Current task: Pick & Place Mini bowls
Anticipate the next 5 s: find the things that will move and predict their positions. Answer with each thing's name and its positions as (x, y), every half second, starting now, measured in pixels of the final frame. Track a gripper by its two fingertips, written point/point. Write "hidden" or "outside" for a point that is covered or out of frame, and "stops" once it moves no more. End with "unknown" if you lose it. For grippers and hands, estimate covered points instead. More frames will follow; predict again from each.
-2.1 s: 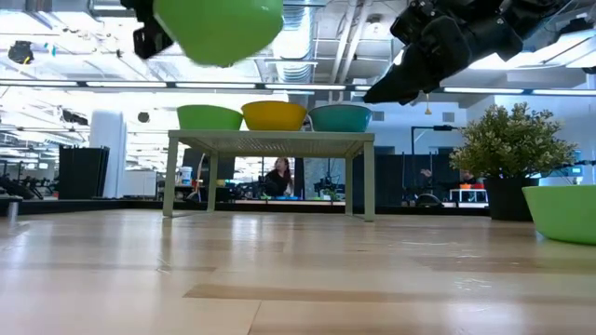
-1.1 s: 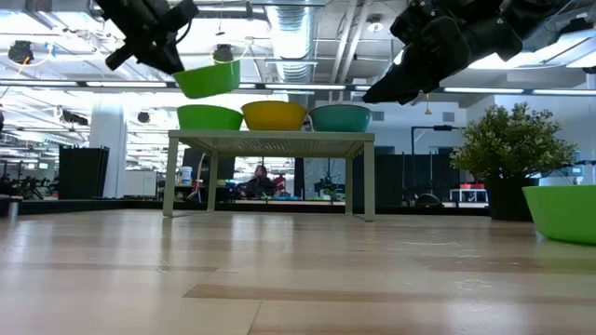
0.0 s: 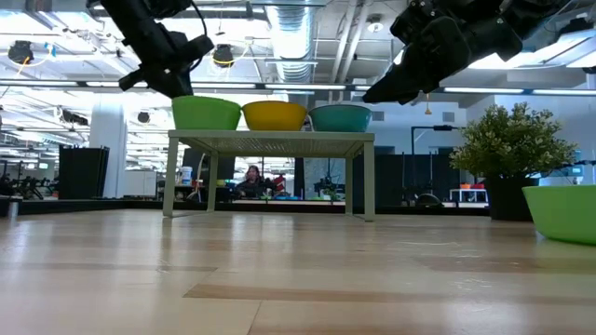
robot's left gripper: (189, 108)/(193, 106) (198, 89)/(202, 85) (187, 46)/(187, 40) (134, 92)/(130, 84) (190, 124)/(188, 117) (195, 120)/(193, 113) (203, 118)/(202, 112) (206, 115)/(205, 108) (208, 113)/(208, 106) stops
robot's right gripper: (367, 95)/(363, 100) (367, 95)/(363, 100) (358, 80)/(355, 85) (363, 80)/(360, 87) (454, 93)/(442, 105) outside outside outside outside outside outside

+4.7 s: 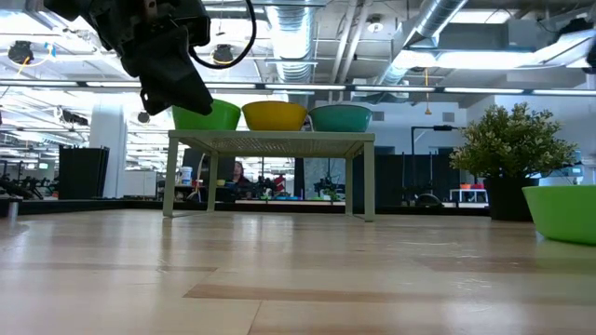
yellow bowl with patterned interior: hidden hidden (426, 71) (327, 44) (300, 72) (289, 89) (281, 92) (278, 105) (275, 107) stops
robot's left gripper: (209, 111)/(209, 104) (210, 110)/(211, 102) (213, 107)/(213, 99) (215, 81)/(214, 73) (217, 57)/(217, 50) (217, 58)/(216, 51) (216, 59)/(216, 52) (216, 59)/(216, 52) (216, 59)/(216, 52) (216, 59)/(216, 52) (208, 76)/(207, 69)
robot's right gripper: outside outside (425, 75)/(424, 76) (345, 56)/(345, 56) (312, 67)/(313, 67) (298, 87)/(298, 87) (294, 92)/(294, 92) (289, 102)/(290, 104) (288, 101)/(291, 104) (305, 63)/(306, 68) (342, 41)/(340, 49)

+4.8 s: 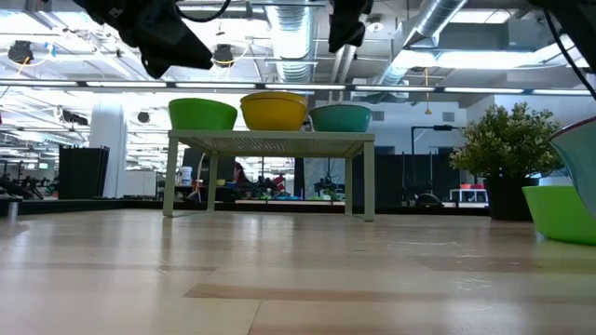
teal bowl with patterned interior: (585, 166) (585, 166) (585, 166) (585, 166) (585, 166) (571, 142) (558, 118) (545, 95) (438, 80) (351, 72) (346, 90)
robot's left gripper: (212, 65)/(211, 59) (206, 62)/(205, 54) (217, 44)/(215, 35) stops
robot's right gripper: (333, 46)/(333, 53) (371, 34)/(368, 43) (455, 77)/(449, 88) (519, 117)/(505, 131) outside/(589, 143) outside outside (517, 133)/(516, 135) (369, 70)/(369, 71) (372, 80)/(372, 81) (357, 91)/(357, 92)

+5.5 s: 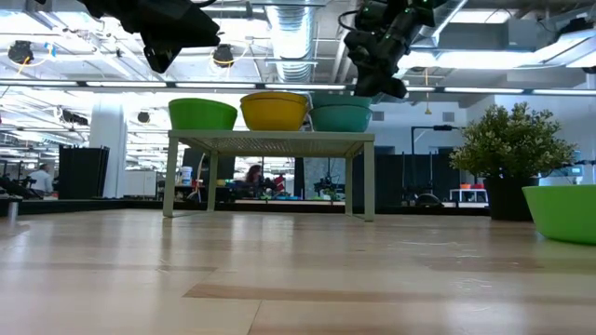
robot's left gripper: (218, 41)/(217, 31) (218, 41)/(217, 31) (218, 41)/(217, 31) (218, 41)/(217, 31) (218, 41)/(217, 31) (218, 40)/(217, 31) (220, 42)/(219, 32) (232, 45)/(232, 33) (176, 85)/(170, 70) outside outside
robot's right gripper: (352, 102)/(352, 103) (354, 107)/(356, 108) (352, 105)/(354, 108) (354, 108)/(356, 110) (347, 104)/(349, 106) (345, 104)/(347, 105) (335, 9)/(335, 12) (378, 1)/(378, 1) (390, 42)/(390, 42) (388, 44)/(388, 45) (385, 52)/(385, 53)

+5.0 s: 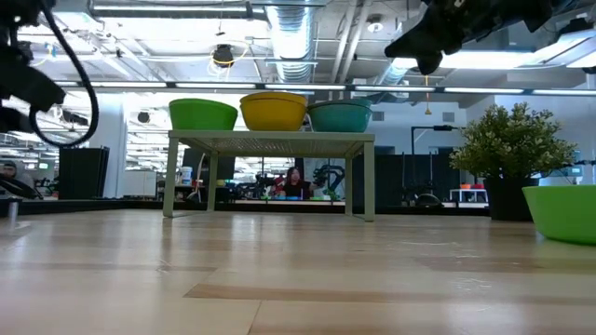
yellow bowl: hidden hidden (73, 152) (226, 56) (270, 55) (273, 84) (265, 92) (264, 93) (264, 94) (267, 95) (269, 97)
robot's left gripper: outside outside (81, 142)/(81, 142) (230, 39)/(231, 38) (247, 70)/(247, 69) (250, 97)/(250, 96) (237, 104)/(239, 103) (236, 106)/(239, 104) (236, 107)/(243, 101) (237, 71)/(243, 64) (232, 33)/(236, 23)

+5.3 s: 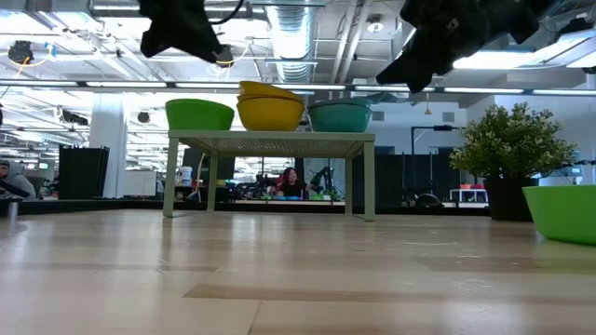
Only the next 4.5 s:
green plastic bowl: (570, 214) (570, 214) (570, 214) (570, 214) (557, 199) (542, 183) (437, 130) (372, 151) (354, 153) (347, 151)
robot's left gripper: (215, 61)/(220, 53) (204, 79)/(208, 72) (207, 76)/(211, 69) (211, 73)/(215, 65) (211, 73)/(215, 66) (217, 68)/(221, 60) outside (319, 78)/(309, 72) (314, 119)/(300, 119) (308, 127)/(297, 127)
robot's right gripper: (377, 79)/(377, 79) (378, 45)/(375, 49) (504, 121)/(491, 131) (559, 170)/(549, 176) (567, 196)/(558, 201) (547, 196)/(546, 197) (426, 130)/(426, 130) (379, 162)/(379, 162) (352, 164)/(352, 164) (352, 147)/(352, 147)

